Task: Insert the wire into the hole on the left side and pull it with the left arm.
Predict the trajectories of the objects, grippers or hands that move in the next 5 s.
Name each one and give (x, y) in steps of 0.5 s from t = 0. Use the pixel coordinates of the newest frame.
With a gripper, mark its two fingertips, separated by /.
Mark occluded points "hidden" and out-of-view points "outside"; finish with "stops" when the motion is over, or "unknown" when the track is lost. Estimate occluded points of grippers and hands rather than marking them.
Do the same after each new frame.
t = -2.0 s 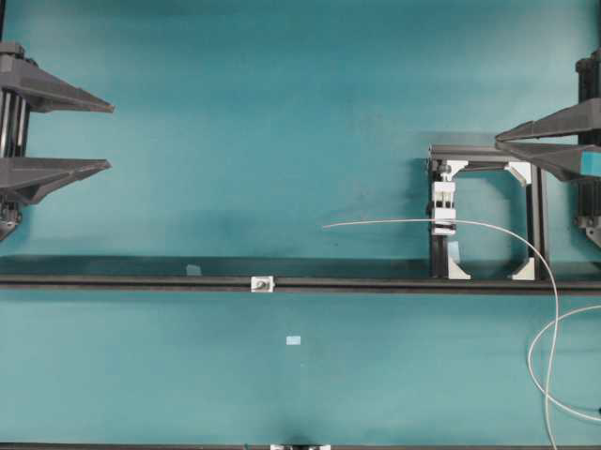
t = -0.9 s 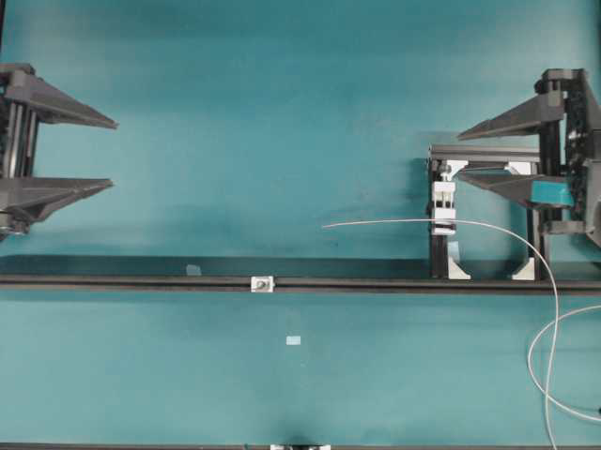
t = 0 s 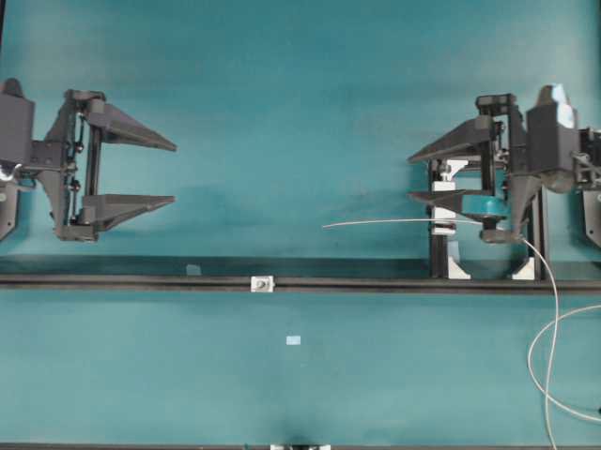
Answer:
thin white wire: (532, 248) (532, 248) (532, 248) (532, 248) (532, 248) (532, 247) (531, 247) (530, 246) (530, 247) (540, 255) (549, 263)
robot's left gripper: (177, 153)/(174, 201) (198, 161)/(196, 206) (219, 169)/(218, 213) (221, 170)/(220, 213) (221, 170)/(220, 213) (221, 170)/(220, 213) (221, 170)/(220, 213) (222, 169)/(221, 211) (221, 164)/(220, 208) (222, 178)/(219, 222) (221, 206)/(216, 248)
robot's right gripper: (419, 202)/(419, 157) (394, 217)/(394, 175) (383, 232)/(384, 192) (374, 237)/(375, 198) (367, 239)/(369, 201) (372, 225)/(372, 221) (367, 223)/(367, 220) (370, 217)/(370, 213) (378, 209)/(378, 206) (390, 232)/(389, 229) (397, 254)/(397, 251)

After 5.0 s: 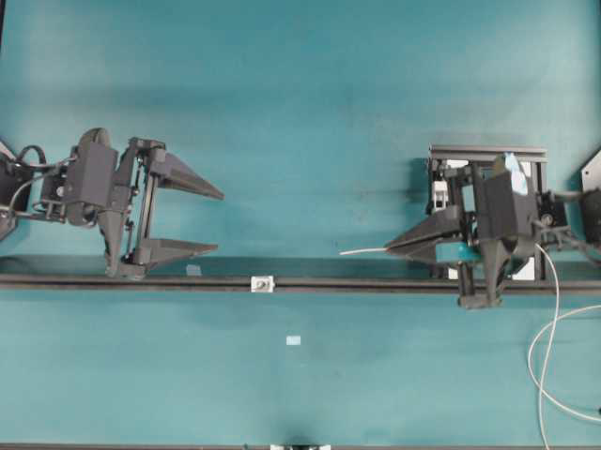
thin white wire: (549, 263) (549, 285) (529, 296) (523, 299) (521, 299) (519, 298) (518, 298) (516, 299) (514, 300) (508, 302) (503, 304)
robot's left gripper: (221, 206)/(215, 247) (209, 214)/(202, 255) (205, 215)/(198, 256) (205, 216)/(198, 256) (210, 228)/(202, 268) (233, 238)/(227, 277) (228, 240)/(221, 278) (229, 251)/(221, 289) stops
robot's right gripper: (396, 255)/(396, 252) (385, 283)/(385, 280) (367, 290)/(367, 287) (354, 293)/(355, 290) (352, 289)/(352, 286) (352, 288)/(352, 285) (352, 288)/(352, 285) (350, 288)/(351, 285) (348, 288)/(348, 285) (342, 289)/(343, 286) (333, 291)/(334, 288)

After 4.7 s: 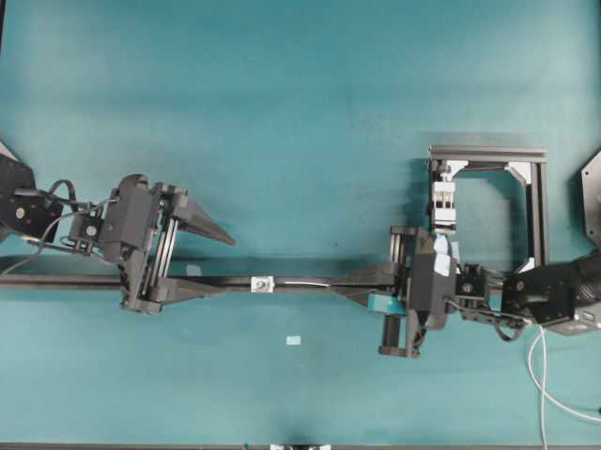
thin white wire: (505, 304) (502, 304) (498, 304) (495, 305) (490, 305) (483, 305) (473, 306) (468, 306) (466, 306) stops
robot's left gripper: (230, 252)/(222, 290) (230, 252)/(222, 290) (232, 252)/(224, 290) (232, 252)/(224, 290) (232, 252)/(224, 290) (234, 252)/(226, 291) (234, 253)/(227, 291) (236, 254)/(229, 292) (249, 262)/(244, 299) (245, 280)/(245, 281) (245, 280)/(245, 280)
robot's right gripper: (337, 291)/(337, 288) (333, 291)/(333, 287) (327, 290)/(327, 287) (323, 290)/(323, 287) (316, 289)/(316, 286) (306, 288)/(306, 285) (294, 287)/(294, 284) (289, 286)/(289, 283) stops

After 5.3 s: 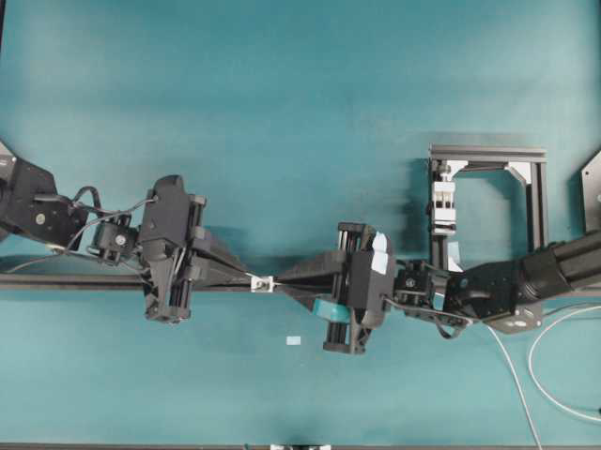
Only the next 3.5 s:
thin white wire: (461, 306) (455, 307) (437, 317) (406, 329) (386, 333) (383, 331) (384, 330) (407, 300)
robot's left gripper: (244, 281)/(244, 281) (239, 285)/(239, 285) (219, 292)/(219, 292) (188, 290)/(188, 290) (162, 289)/(162, 289) (159, 289)/(159, 289) (166, 265)/(154, 316) (176, 238)/(167, 292)
robot's right gripper: (284, 295)/(290, 269) (282, 297)/(292, 253) (284, 296)/(294, 253) (284, 296)/(295, 253) (284, 296)/(295, 253) (284, 296)/(295, 253) (287, 296)/(297, 252) (302, 280)/(312, 235)

